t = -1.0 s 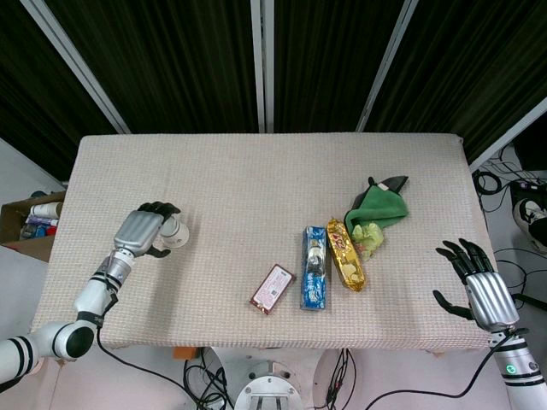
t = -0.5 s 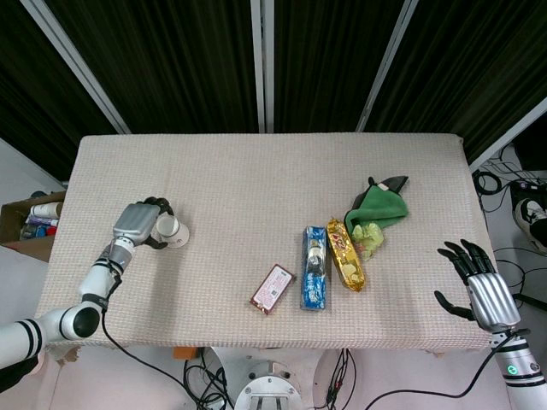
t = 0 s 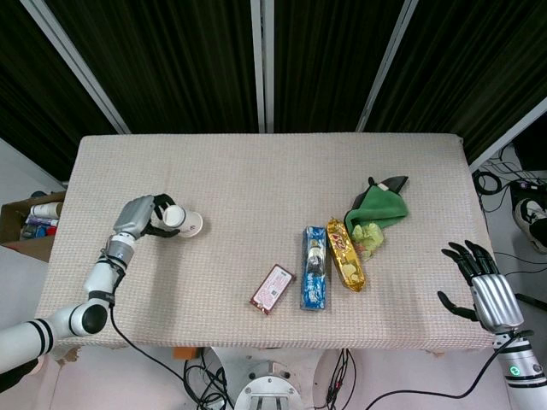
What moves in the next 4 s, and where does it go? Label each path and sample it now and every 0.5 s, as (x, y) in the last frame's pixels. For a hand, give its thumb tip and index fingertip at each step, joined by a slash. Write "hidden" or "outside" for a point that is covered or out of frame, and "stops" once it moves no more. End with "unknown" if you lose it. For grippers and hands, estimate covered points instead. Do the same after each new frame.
white paper cup: (183, 220) (178, 223) (170, 222) (171, 222) (173, 222) (176, 216) stops
left robot hand: (179, 231)/(175, 206) (174, 233)/(168, 211) (156, 238)/(157, 201) (159, 236)/(170, 200) (172, 236)/(178, 205) (184, 229)/(181, 202) (180, 227)/(174, 198) (144, 232)/(135, 192) (102, 238)/(94, 195)
right robot hand: (438, 292)/(443, 250) (438, 290)/(441, 249) (438, 291)/(441, 250) (443, 292)/(447, 250) (445, 293)/(451, 251) (445, 292)/(450, 251) (444, 292)/(450, 250) (448, 290)/(454, 248) (453, 287)/(459, 245)

